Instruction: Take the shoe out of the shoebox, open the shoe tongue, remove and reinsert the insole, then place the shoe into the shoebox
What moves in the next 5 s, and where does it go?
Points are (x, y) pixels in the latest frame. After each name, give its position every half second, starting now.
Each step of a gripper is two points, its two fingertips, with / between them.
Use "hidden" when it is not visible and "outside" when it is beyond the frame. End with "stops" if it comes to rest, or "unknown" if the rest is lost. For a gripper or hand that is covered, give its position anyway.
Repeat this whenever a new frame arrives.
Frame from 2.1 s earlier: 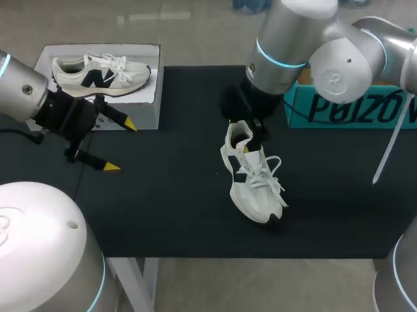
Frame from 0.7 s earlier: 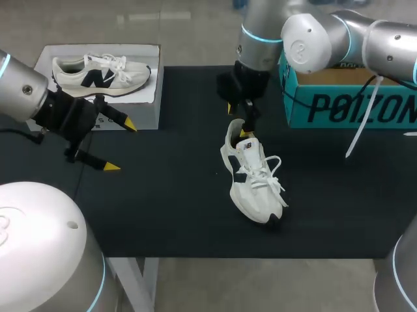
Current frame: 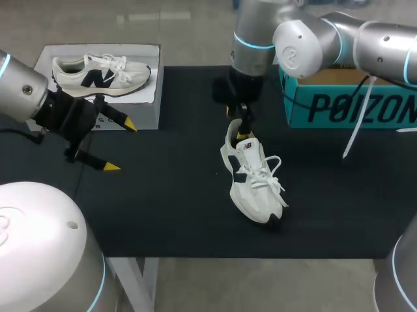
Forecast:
white sneaker: (253, 174) (253, 171) (253, 168) (259, 147) (278, 113) (286, 102) (295, 85) (312, 70) (320, 58) (341, 41) (355, 46)
robot's right gripper: (240, 138)/(231, 117) (238, 130)/(235, 122) (232, 126)/(231, 124) (237, 96)/(236, 94) (270, 50)/(269, 48) (273, 49)/(272, 46) (299, 29)/(299, 27) (355, 23)/(357, 21) (365, 24)/(367, 23) (393, 19)/(396, 19) (412, 31)/(415, 31)

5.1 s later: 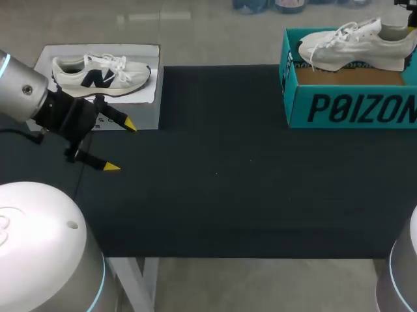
white sneaker: (357, 47) (356, 59) (356, 70) (351, 83) (350, 87) (349, 89) stops
robot's left gripper: (133, 134)/(118, 167) (133, 134)/(118, 167) (133, 134)/(118, 167) (133, 134)/(118, 167) (133, 134)/(118, 167) (133, 134)/(118, 167) (133, 134)/(118, 167) (133, 134)/(118, 167) (109, 120)/(88, 151) (79, 121)/(50, 142) (80, 119)/(50, 138)
robot's right gripper: (412, 32)/(415, 32) (410, 42)/(412, 43) (406, 60)/(409, 61) (396, 77)/(399, 78) (394, 86)/(397, 86) (390, 81)/(403, 82) (381, 63)/(413, 67) (386, 59)/outside stops

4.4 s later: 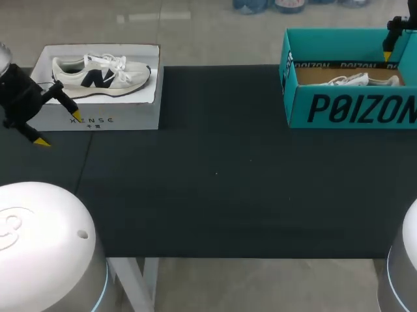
robot's left gripper: (78, 123)/(50, 144) (80, 119)/(50, 138) (80, 119)/(50, 138) (40, 104)/(8, 112) (28, 89)/outside (44, 70)/(14, 72) (55, 66)/(28, 68) (63, 63)/(37, 64) (67, 67)/(41, 69) (66, 68)/(48, 69) (62, 69)/(51, 69)

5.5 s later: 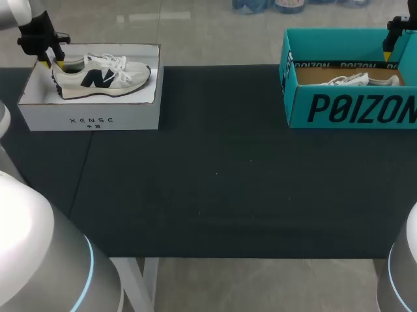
white sneaker: (100, 77) (98, 79) (97, 77) (97, 81) (97, 86) (96, 88) (96, 87) (95, 80) (100, 68) (122, 67) (161, 101)
robot's left gripper: (60, 67)/(50, 67) (54, 67)/(52, 67) (53, 62)/(51, 62) (51, 57)/(49, 57) (53, 72)/(51, 72) (56, 74)/(43, 76) (56, 82)/(44, 83) (49, 80)/(46, 80) (50, 62)/(47, 62) (73, 57)/(69, 57) (108, 87)/(104, 87)

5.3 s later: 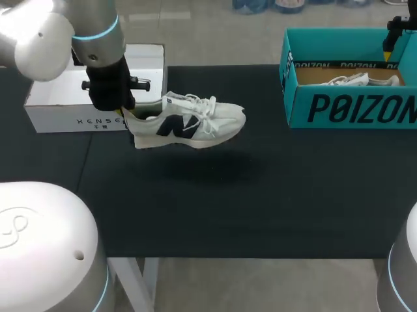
white sneaker: (184, 122) (207, 146) (229, 171) (234, 178) stops
robot's left gripper: (126, 112)/(122, 112) (159, 142)/(155, 142) (176, 161)/(172, 161) (181, 168)/(178, 168) (190, 161)/(173, 160) (179, 129)/(145, 136) (143, 127)/(112, 142) (121, 128)/(100, 156) (118, 127)/(102, 158) (116, 143)/(103, 175) (127, 159)/(119, 190)

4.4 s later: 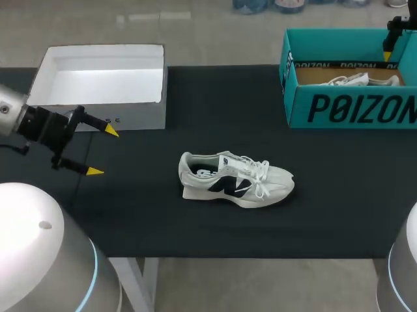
robot's left gripper: (116, 139)/(103, 171) (124, 156)/(115, 188) (140, 163)/(133, 193) (155, 164)/(147, 193) (169, 163)/(163, 190) (182, 168)/(177, 196) (189, 172)/(183, 200) (190, 171)/(186, 199) (193, 171)/(191, 199) (191, 173)/(189, 196) (191, 173)/(189, 195)

